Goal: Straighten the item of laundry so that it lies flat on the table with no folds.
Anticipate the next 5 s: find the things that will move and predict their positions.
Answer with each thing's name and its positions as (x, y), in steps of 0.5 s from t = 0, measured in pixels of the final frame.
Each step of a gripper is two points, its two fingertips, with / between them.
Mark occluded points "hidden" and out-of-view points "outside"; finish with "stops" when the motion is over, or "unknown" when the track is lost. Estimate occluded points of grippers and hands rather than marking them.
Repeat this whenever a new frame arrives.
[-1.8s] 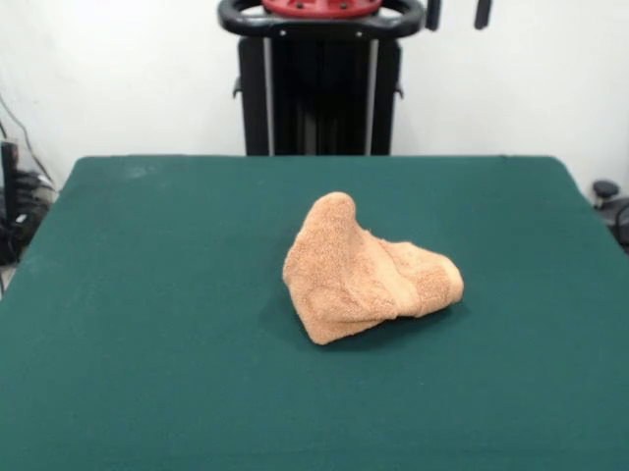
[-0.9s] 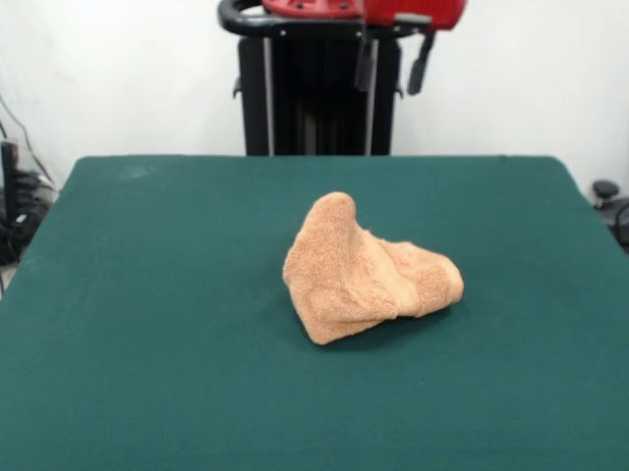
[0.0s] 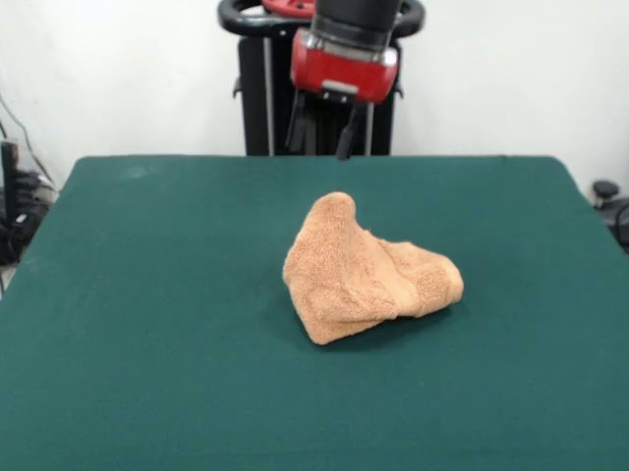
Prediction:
orange towel: (360, 275) (360, 275) (360, 275) (360, 275) (363, 276) (373, 273) (381, 268) (376, 261) (372, 252) (377, 217) (388, 160)
gripper: (335, 162)/(299, 154) (325, 184)/(289, 175) (290, 198)/(253, 187) (294, 231)/(257, 221) (343, 260)/(307, 253) (354, 258)/(320, 250) (382, 240)/(347, 231) (356, 211)/(344, 207) (356, 200)/(355, 200) (379, 151)/(378, 151) (409, 79)/(408, 79)

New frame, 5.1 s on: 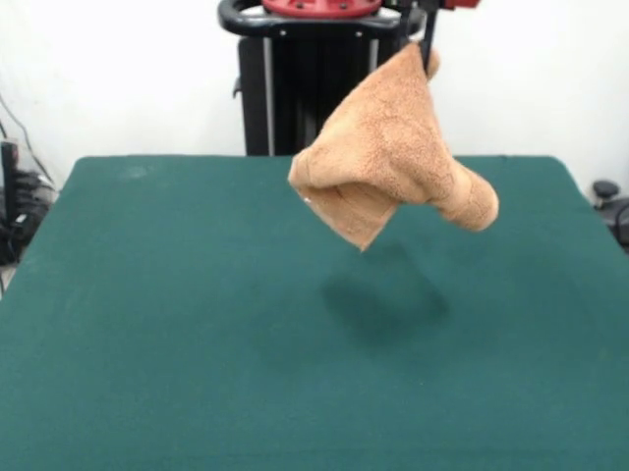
orange towel: (389, 153) (387, 150) (378, 150) (332, 174) (246, 200) (168, 244) (188, 318) (219, 358) (289, 329) (366, 281) (381, 270)
gripper: (411, 73)/(411, 73) (412, 71)/(411, 70) (404, 71)/(403, 71) (363, 89)/(363, 89) (278, 109)/(277, 109) (196, 154)/(195, 153) (207, 233)/(206, 233) (260, 280)/(259, 280) (330, 253)/(330, 253) (410, 195)/(409, 195) (443, 185)/(409, 175)

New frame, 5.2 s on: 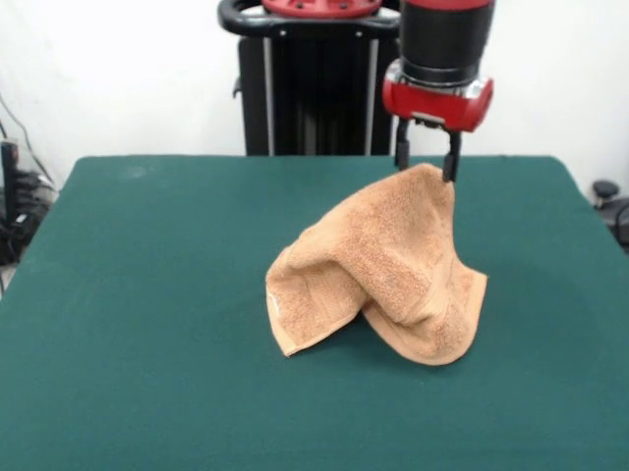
gripper: (442, 177)/(408, 167) (423, 156)/(390, 145) (400, 149)/(365, 135) (379, 173)/(342, 159) (288, 228)/(254, 210) (244, 292)/(216, 271) (283, 319)/(255, 300) (321, 315)/(291, 298) (359, 300)/(326, 284) (335, 302)/(303, 284) (308, 299)/(278, 280)

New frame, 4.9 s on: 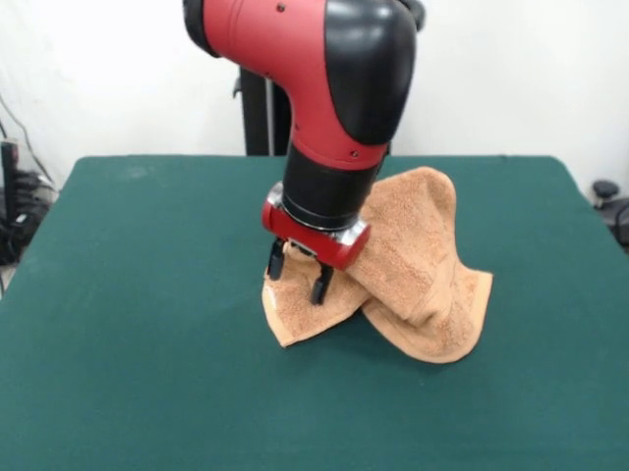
orange towel: (384, 267) (384, 267) (384, 267) (384, 267) (385, 266) (389, 262) (395, 257) stops
gripper: (308, 299)/(278, 280) (310, 307)/(280, 287) (291, 339)/(263, 319) (291, 347)/(263, 327) (297, 343)/(268, 323) (311, 300)/(311, 300) (329, 270)/(329, 270) (339, 241)/(339, 241) (349, 193)/(349, 193) (299, 241)/(299, 241) (277, 267)/(277, 267)

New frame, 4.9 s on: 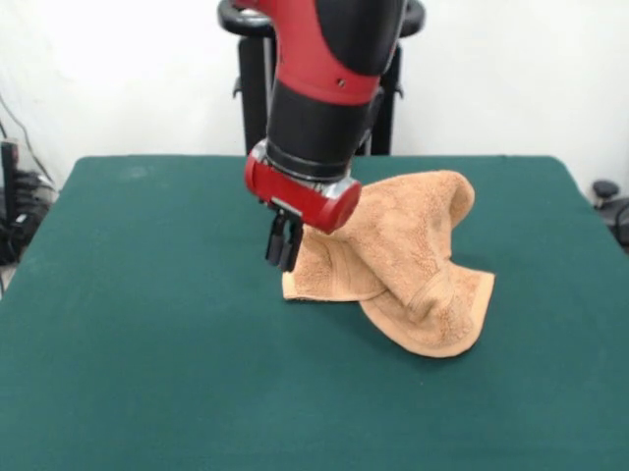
orange towel: (394, 259) (394, 259) (394, 259) (394, 259) (394, 259) (393, 259) (395, 258) (407, 253) (417, 243) (424, 229) (457, 202)
gripper: (277, 266)/(277, 266) (288, 268)/(288, 268) (314, 288)/(292, 272) (317, 294)/(294, 277) (317, 294)/(294, 277) (303, 285)/(303, 285) (305, 283)/(305, 283) (329, 244)/(329, 244) (323, 188)/(323, 188) (385, 108)/(384, 108) (489, 44)/(489, 44)

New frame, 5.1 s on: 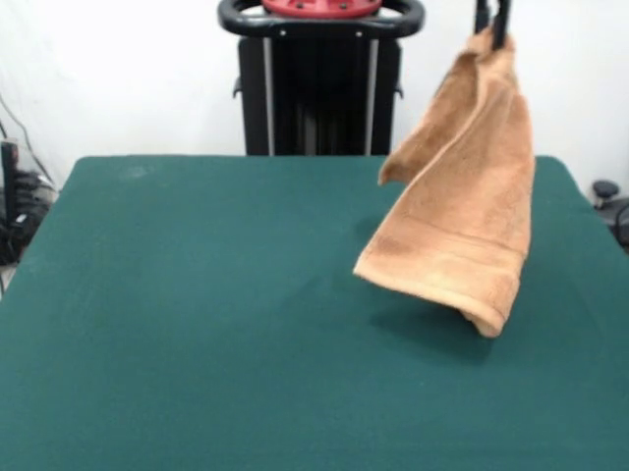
orange towel: (465, 196) (500, 183) (558, 169) (590, 153) (611, 157) (617, 168) (620, 207) (613, 217) (600, 197) (571, 205) (515, 218)
gripper: (495, 41)/(495, 41) (544, 35)/(544, 35) (588, 26)/(588, 26) outside outside outside outside outside (592, 117)/(592, 117) (489, 128)/(489, 128) (399, 140)/(399, 140)

